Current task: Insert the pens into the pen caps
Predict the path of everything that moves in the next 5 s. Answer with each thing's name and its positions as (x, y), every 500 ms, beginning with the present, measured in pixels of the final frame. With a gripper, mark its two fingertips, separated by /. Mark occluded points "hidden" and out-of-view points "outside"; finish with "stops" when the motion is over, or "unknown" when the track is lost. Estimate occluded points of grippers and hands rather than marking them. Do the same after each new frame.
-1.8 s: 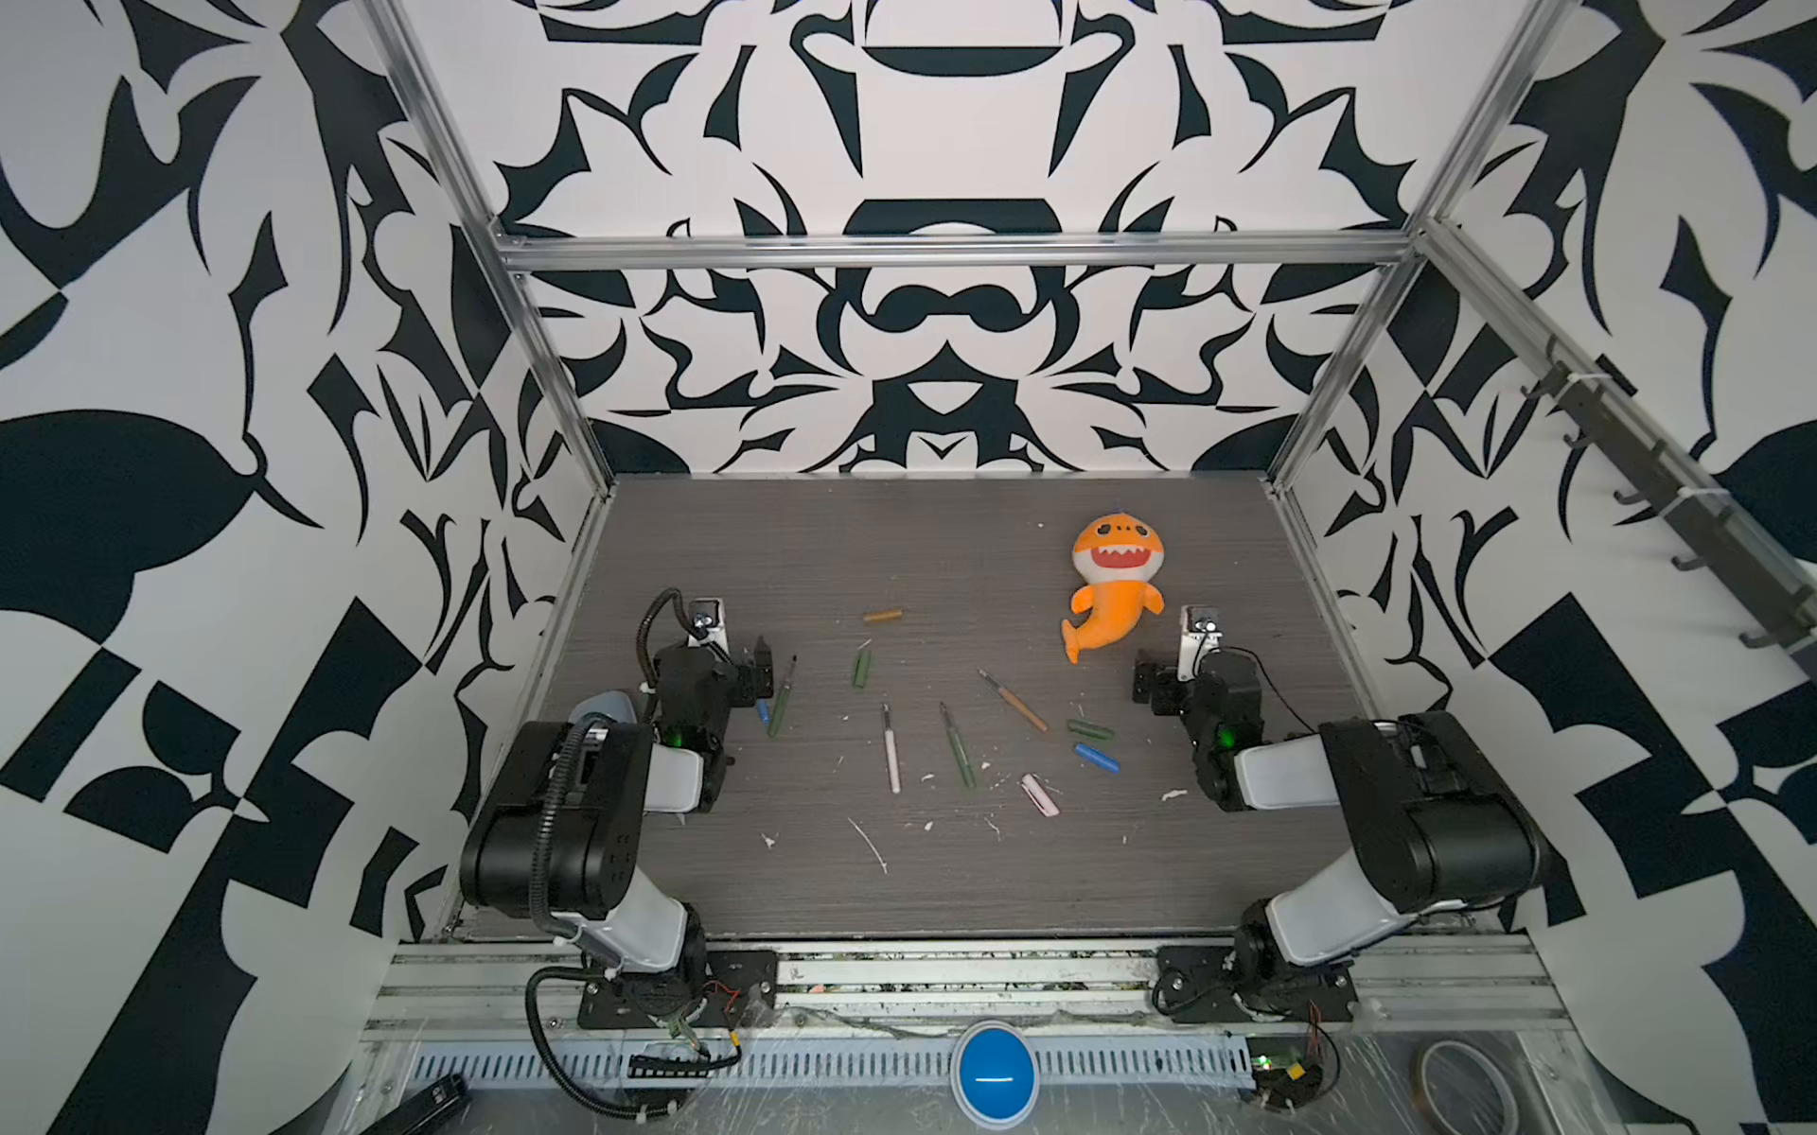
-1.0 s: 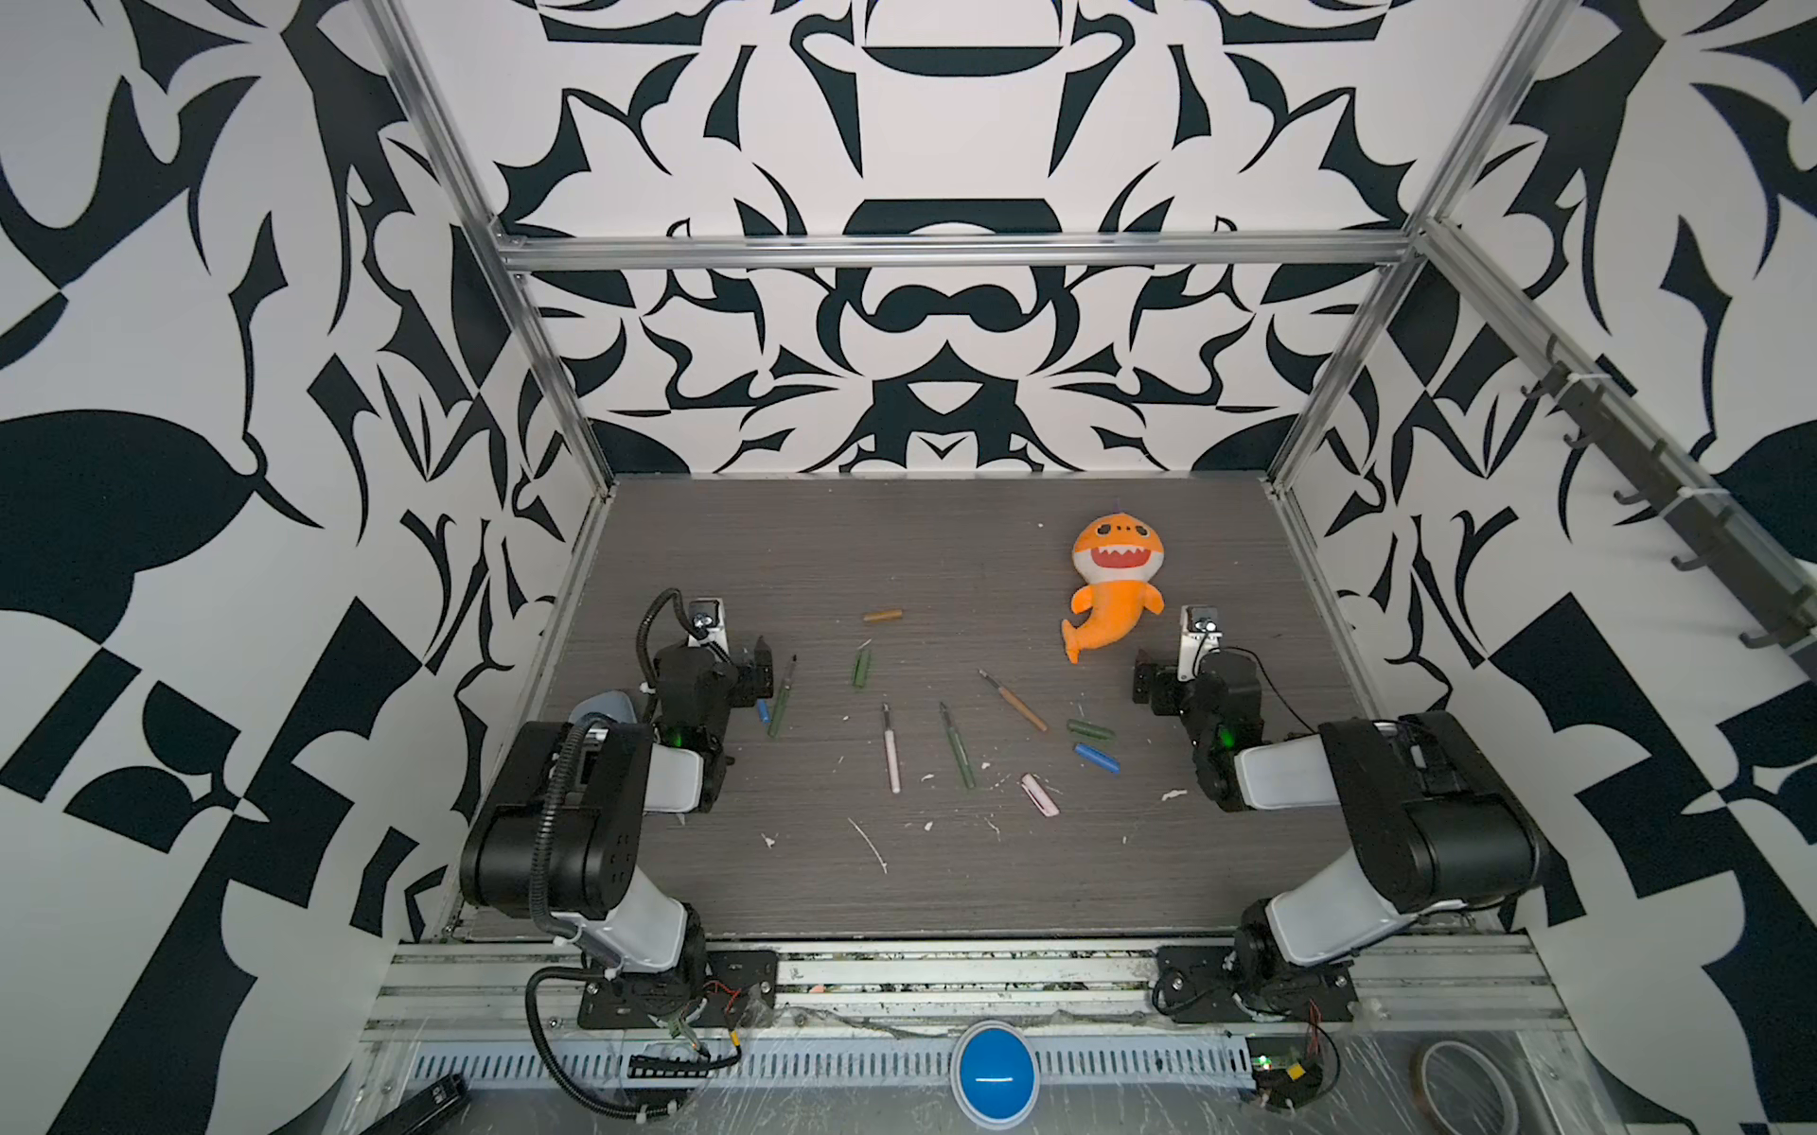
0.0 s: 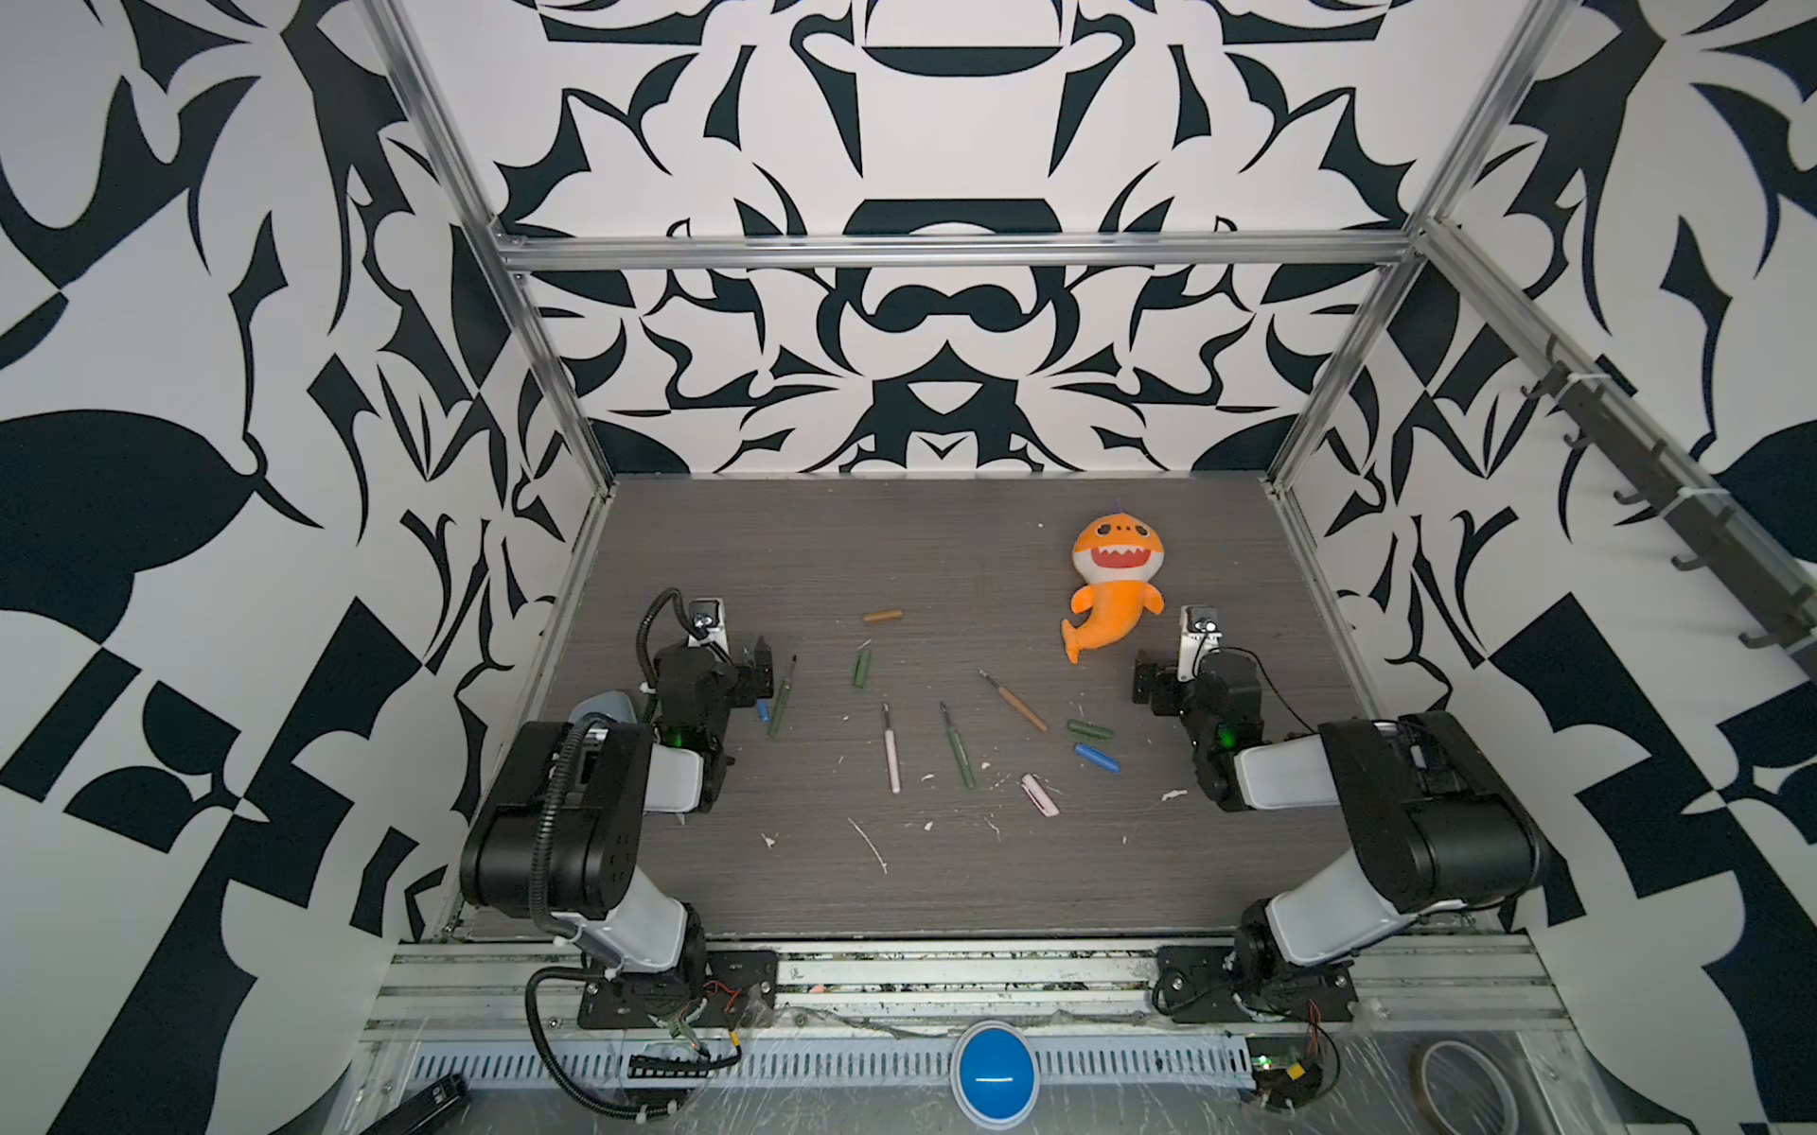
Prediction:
pink pen: (891, 749) (891, 749) (891, 749) (891, 749) (891, 749) (891, 749) (891, 748) (891, 747) (899, 739) (921, 717) (951, 685)
robot's left gripper: (688, 642)/(758, 640) (687, 621)/(759, 622) (673, 598)/(749, 596) (667, 618)/(726, 580) (733, 671)/(769, 642) (774, 729)/(819, 702) (766, 729)/(810, 703) (765, 732)/(809, 706) (765, 733)/(810, 707) (808, 722)/(839, 704) (914, 709)/(935, 708)
robot's right gripper: (1142, 653)/(1212, 653) (1143, 625)/(1214, 623) (1140, 609)/(1212, 609) (1177, 594)/(1231, 617) (1111, 651)/(1121, 652) (932, 705)/(951, 699) (891, 726)/(911, 721) (884, 729)/(899, 726) (885, 727)/(892, 726) (910, 689)/(918, 689) (948, 642)/(955, 643)

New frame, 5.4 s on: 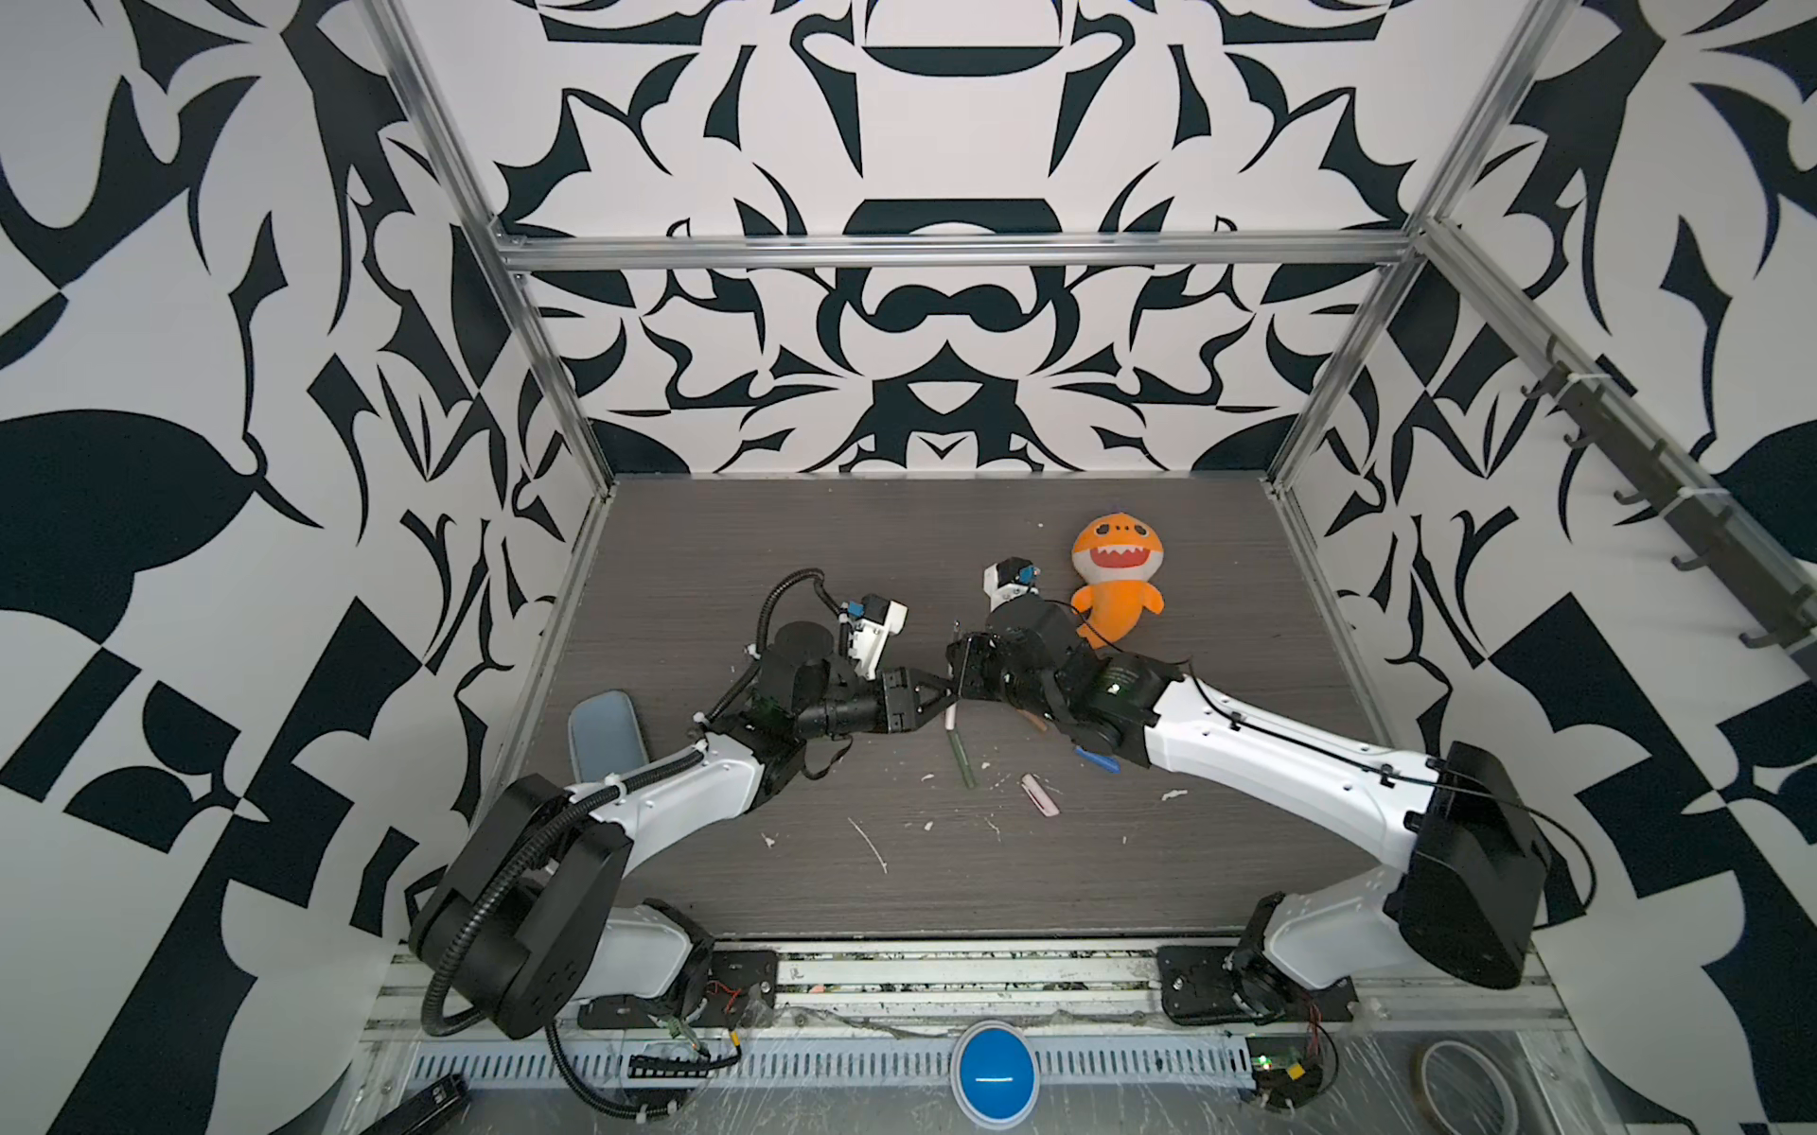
robot's left gripper: (948, 692)/(962, 691) (962, 697)/(966, 697) (944, 666)/(949, 667) (956, 675)/(961, 679) (944, 692)/(949, 697) (937, 691)/(942, 697) (935, 693)/(940, 698) (932, 698)/(938, 703) stops
robot's right gripper: (949, 651)/(956, 652) (950, 651)/(957, 652) (1000, 644)/(1028, 647) (1051, 796)/(1083, 793) (1045, 822)/(1077, 815) (1059, 809)/(1089, 804) (1045, 770)/(1065, 766) (1022, 772)/(1040, 764) stops

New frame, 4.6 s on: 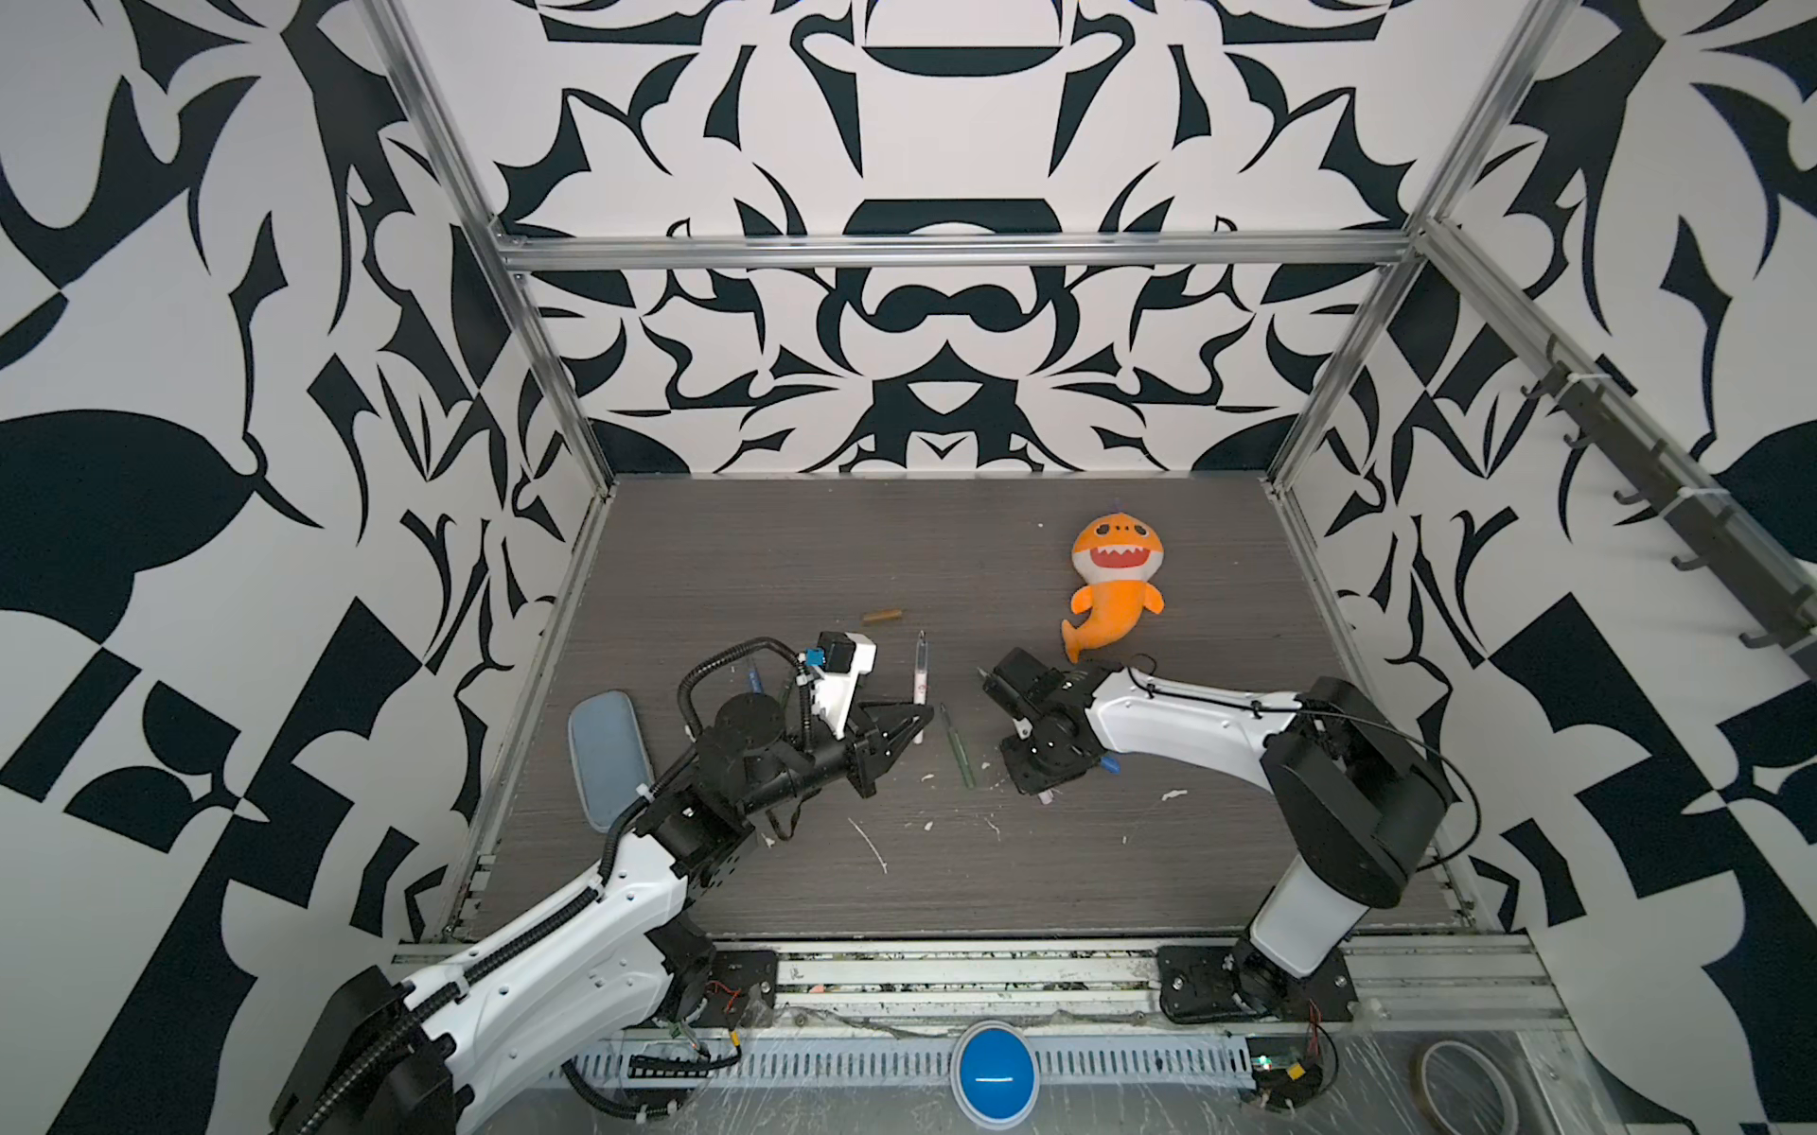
pink pen: (920, 687) (923, 690) (925, 692) (928, 692) (930, 694) (931, 695) (933, 697) (934, 698) (934, 698) (944, 713) (951, 724)
pink pen cap: (1039, 780) (1039, 780) (1039, 780) (1039, 780) (1039, 780) (1039, 780) (1039, 780) (1041, 778) (1037, 738) (1022, 659) (987, 624)
robot's left gripper: (926, 705)/(931, 710) (928, 709)/(933, 713) (931, 713)/(937, 718) (932, 714)/(938, 719) (935, 716)/(940, 720) (937, 718)/(942, 722) (939, 721)/(944, 725) (941, 723)/(946, 728) (938, 722)/(943, 727) (949, 734)/(955, 739) (956, 740)/(961, 744)
robot's right gripper: (1026, 779)/(1044, 772) (1031, 763)/(1049, 760) (1035, 780)/(1051, 779) (1029, 779)/(1048, 777) (1044, 763)/(1058, 762) (1044, 771)/(1058, 770) (1040, 777)/(1054, 776) (1033, 778)/(1047, 777) (1035, 775)/(1044, 774) (1023, 642)/(1030, 641) (968, 625)/(975, 623)

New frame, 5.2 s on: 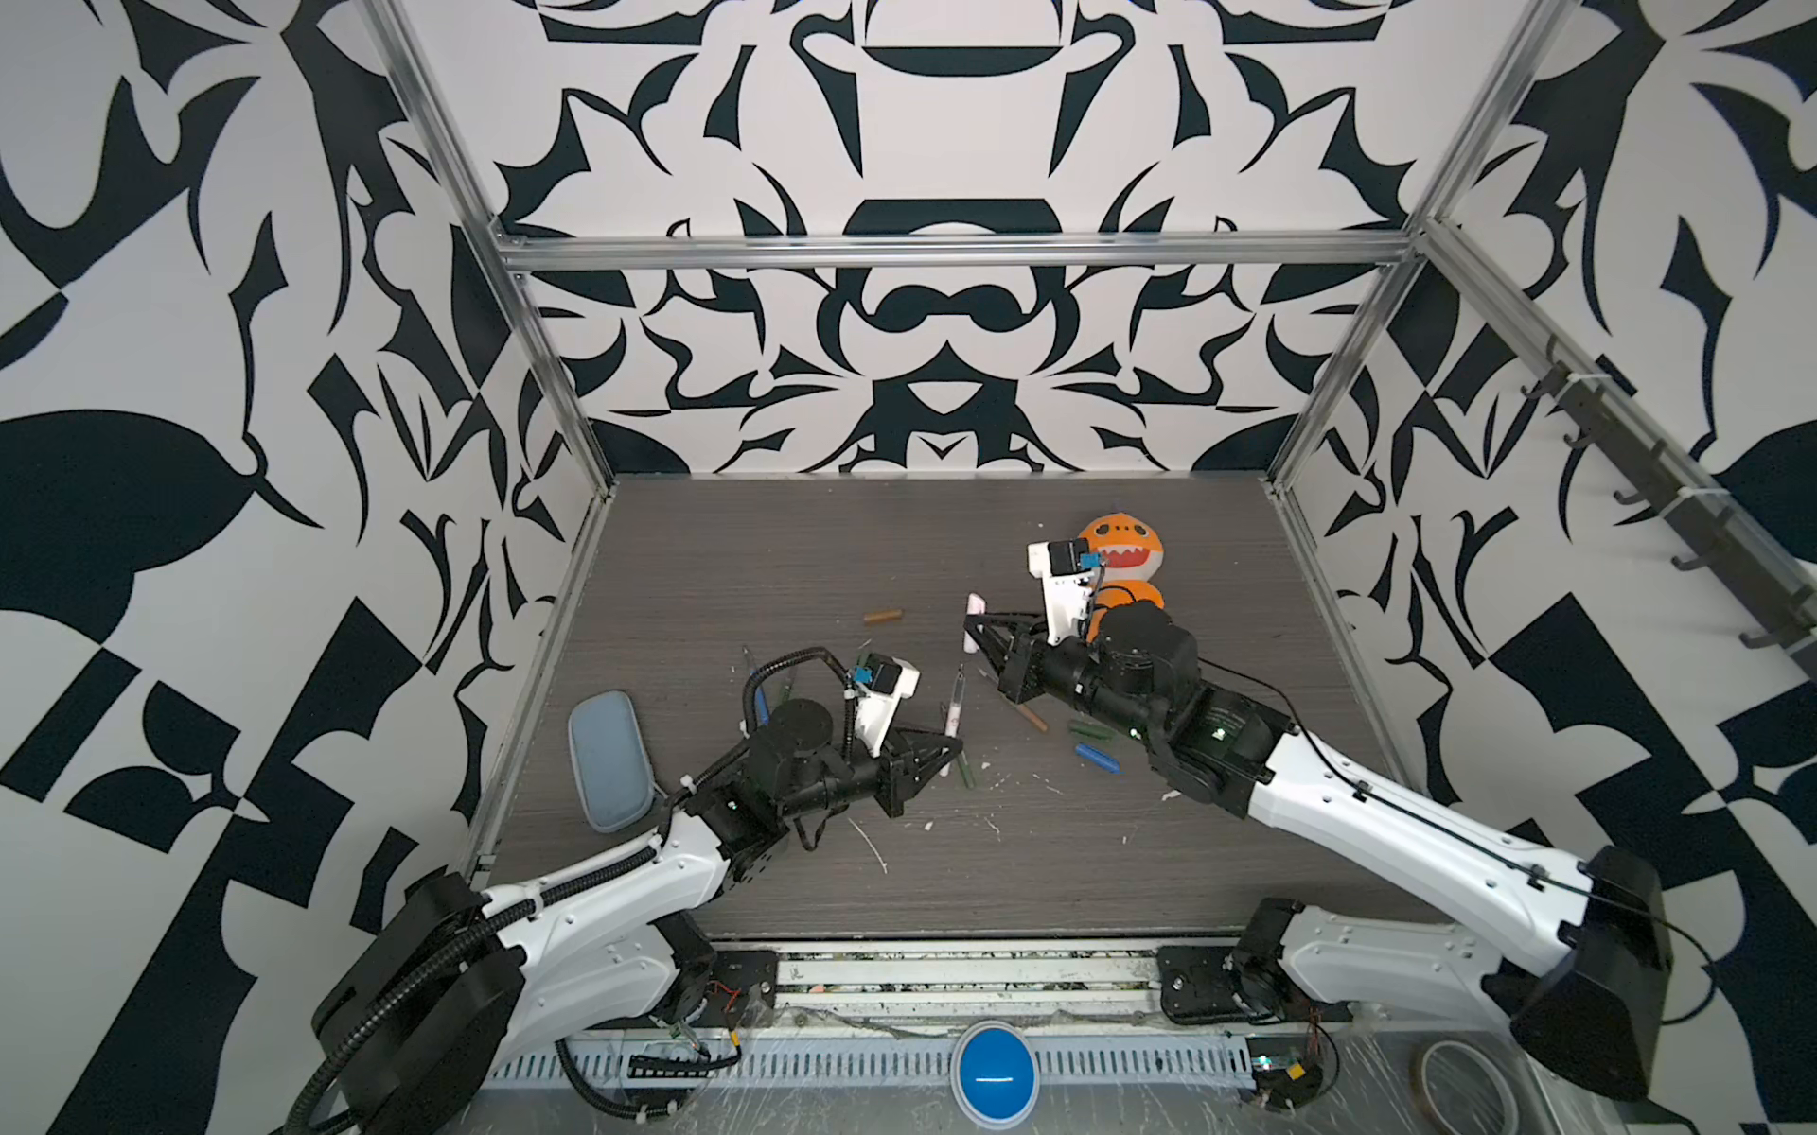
pink pen: (951, 724) (954, 718) (954, 718) (951, 709) (953, 696) (964, 680) (969, 691) (970, 693) (970, 675) (970, 644) (936, 644)
robot's left gripper: (956, 740)/(961, 745) (956, 737)/(962, 742) (957, 738)/(962, 743) (955, 733)/(960, 738) (959, 715)/(964, 719) (975, 685)/(981, 690) (973, 699)/(978, 704) (974, 703)/(979, 709) (971, 687)/(976, 693) (977, 647)/(983, 651) (939, 646)/(946, 649)
robot's right gripper: (967, 621)/(974, 619) (958, 628)/(964, 626) (957, 630)/(963, 629) (953, 639)/(959, 638) (948, 651)/(955, 649) (961, 664)/(985, 654) (981, 624)/(1012, 612) (964, 631)/(971, 628) (962, 626)/(969, 623) (950, 629)/(973, 620) (1012, 588)/(1043, 574)

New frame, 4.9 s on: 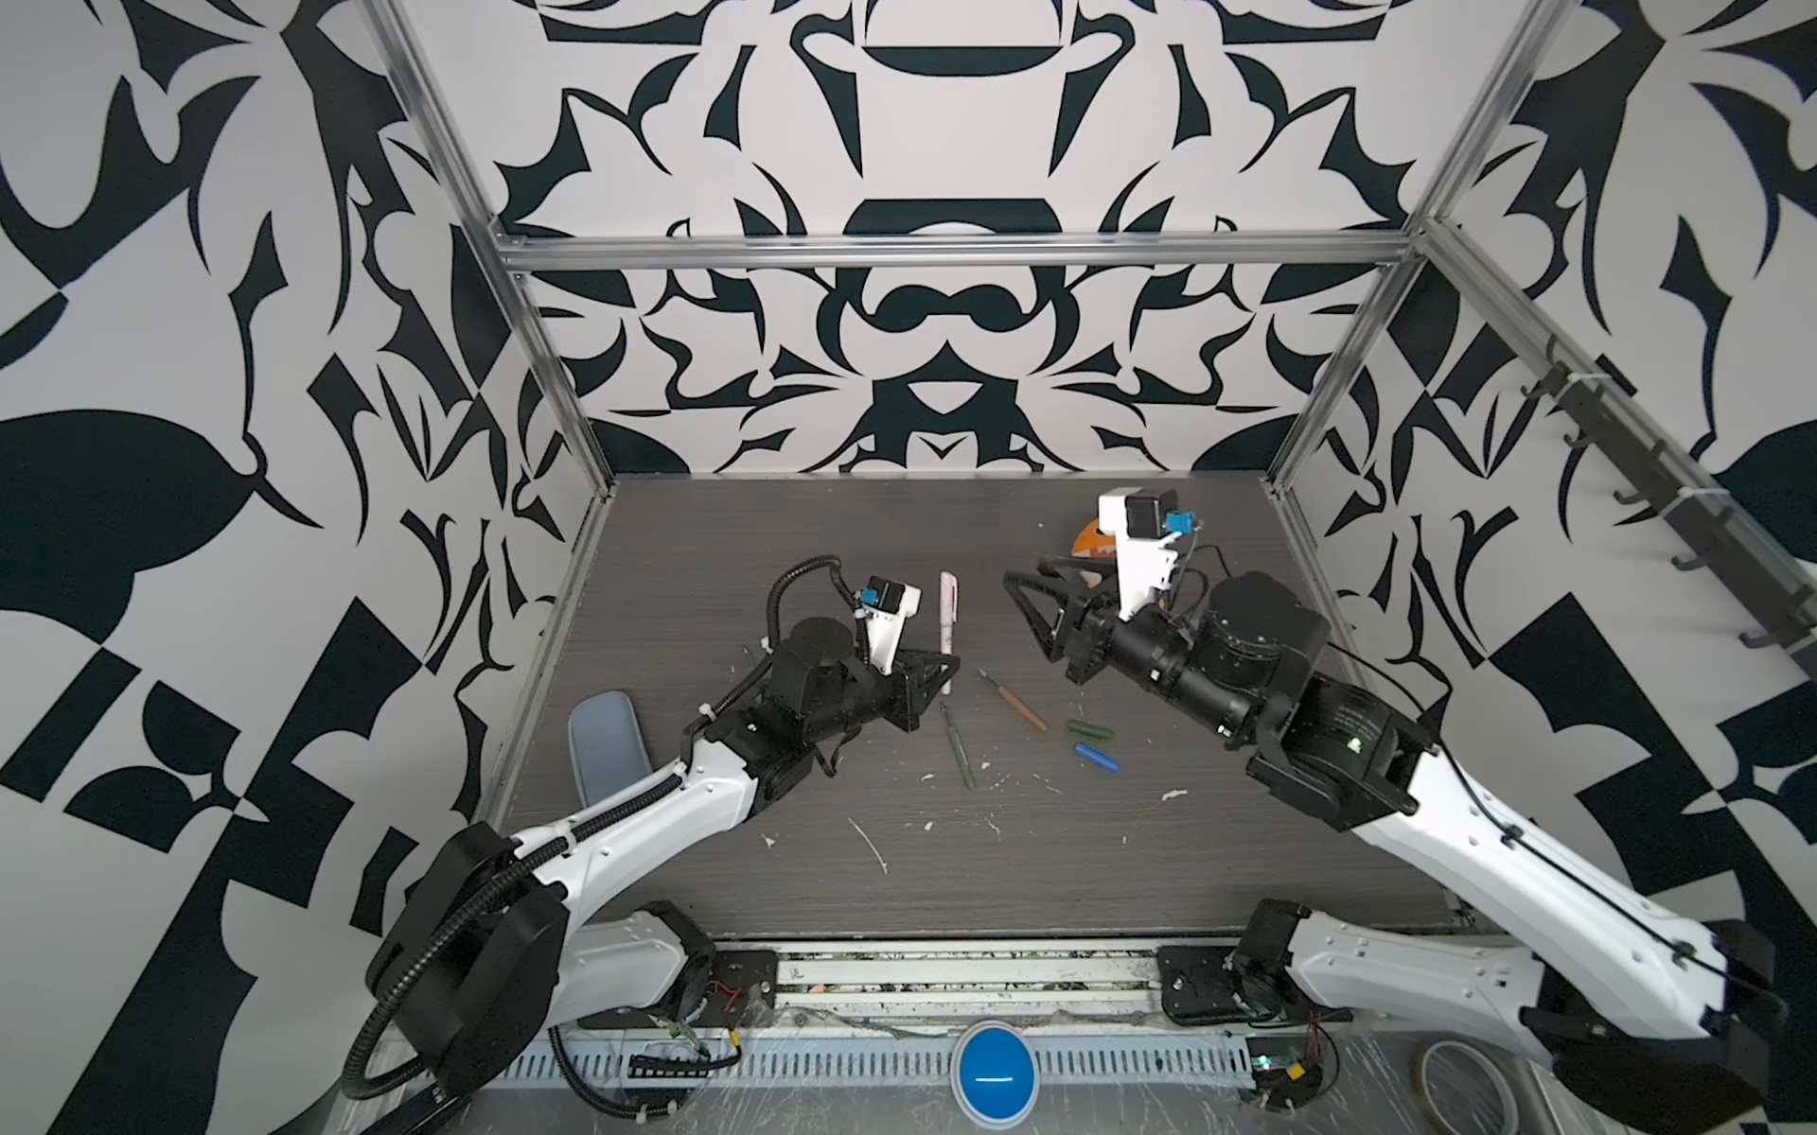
pink pen: (945, 647) (873, 623) (826, 604) stops
pink pen cap: (948, 599) hidden hidden hidden hidden hidden hidden hidden (832, 579) stops
robot's left gripper: (950, 658)/(956, 661) (837, 590)/(844, 589) (820, 620)/(828, 620) (817, 616)/(828, 617) (814, 613)/(835, 614) (852, 651)/(872, 654) (943, 715)/(973, 722) (949, 725)/(984, 731) (950, 754)/(975, 760) (933, 763)/(950, 768) (921, 772)/(928, 774)
robot's right gripper: (1003, 574)/(1033, 559) (1049, 668)/(1080, 665) (1069, 688)/(1100, 689) (1076, 679)/(1107, 682) (1074, 682)/(1105, 685) (1088, 679)/(1098, 680) stops

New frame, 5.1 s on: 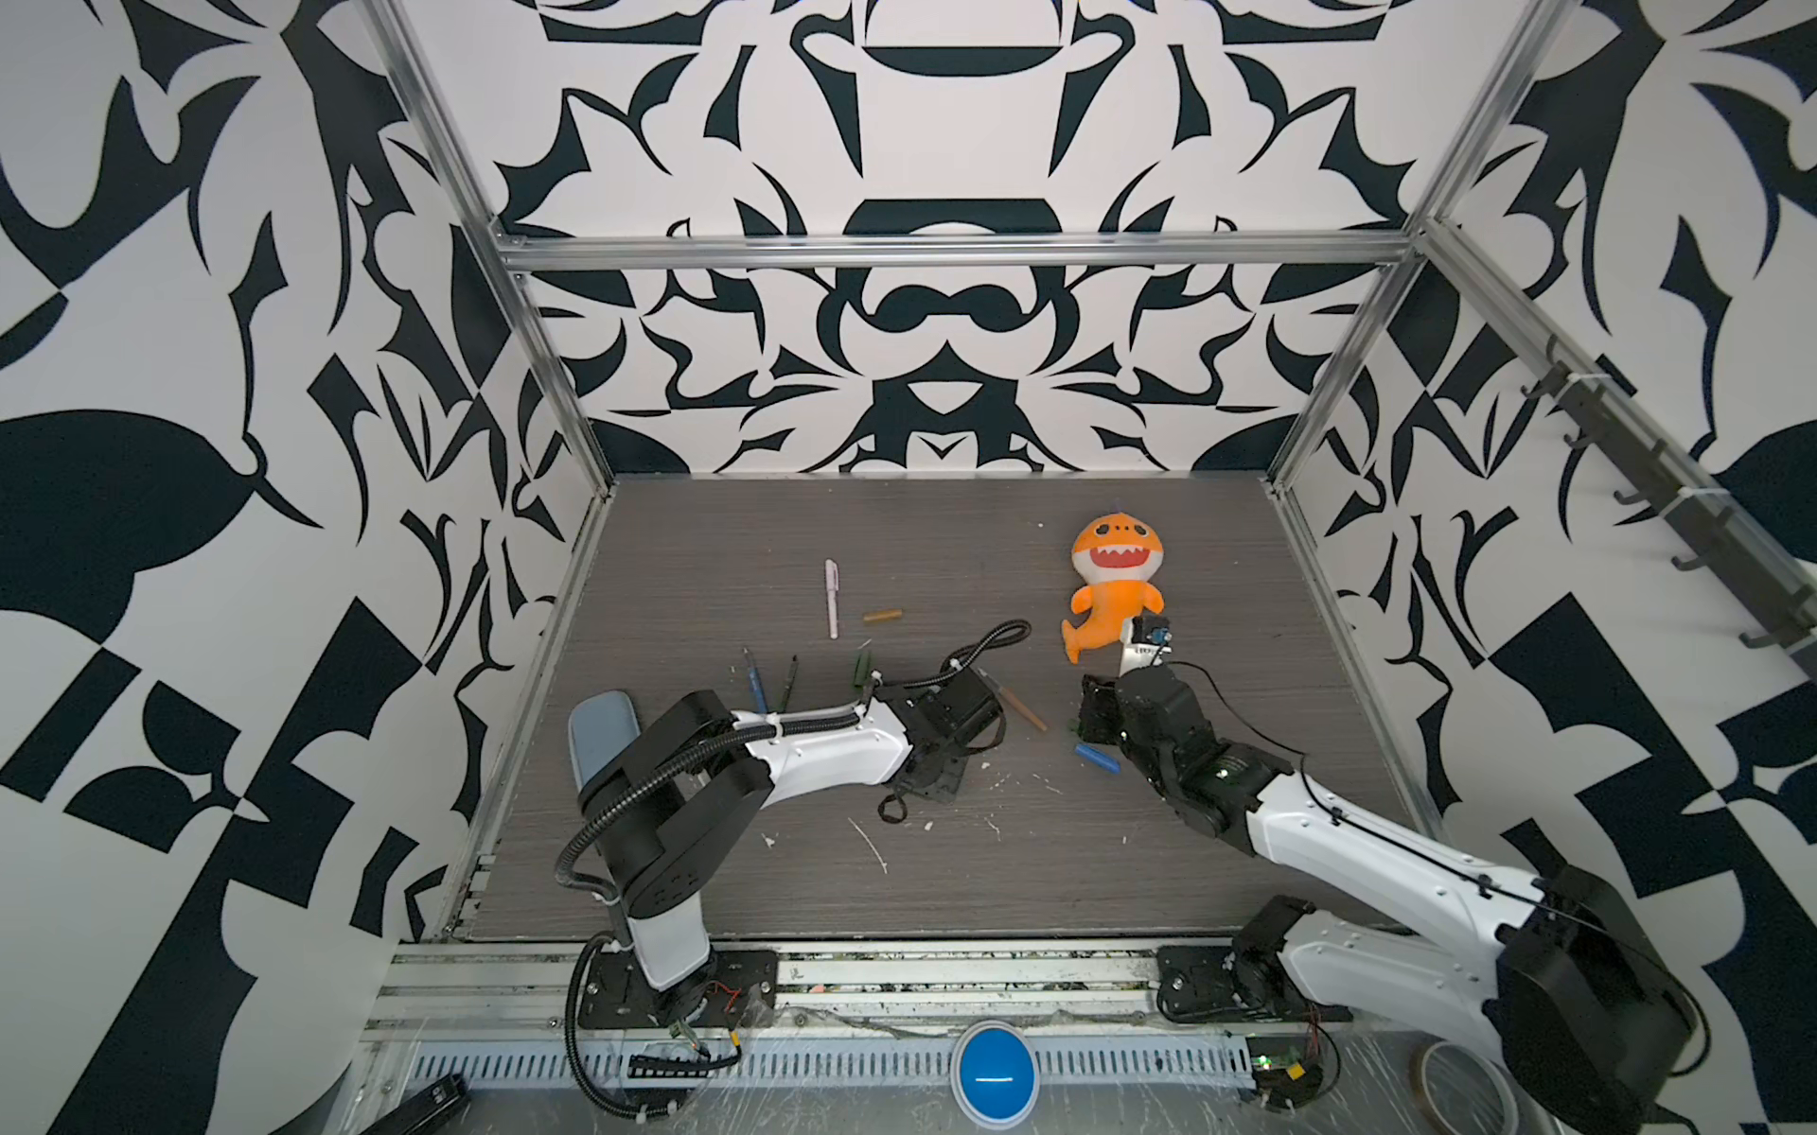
green pen: hidden (975, 725) (994, 709) (993, 708) (991, 705) (987, 705) (977, 706) (941, 703) (933, 717) stops
robot's left gripper: (922, 772)/(929, 775) (963, 753)/(969, 757) (982, 740)/(988, 744) (981, 736)/(1005, 753) (993, 750)/(1001, 755) (995, 738)/(1002, 742) (980, 737)/(987, 741) (947, 728)/(954, 732) (938, 742)/(945, 746) stops
robot's right gripper: (1084, 680)/(1101, 682) (1023, 689)/(1053, 692) (994, 694)/(1017, 698) (985, 701)/(989, 702) (981, 698)/(985, 698) (978, 701)/(983, 701) (986, 694)/(1007, 695) (1098, 698)/(1109, 700) (1107, 732)/(1119, 732) (1101, 743)/(1115, 744) (1089, 716)/(1104, 716)

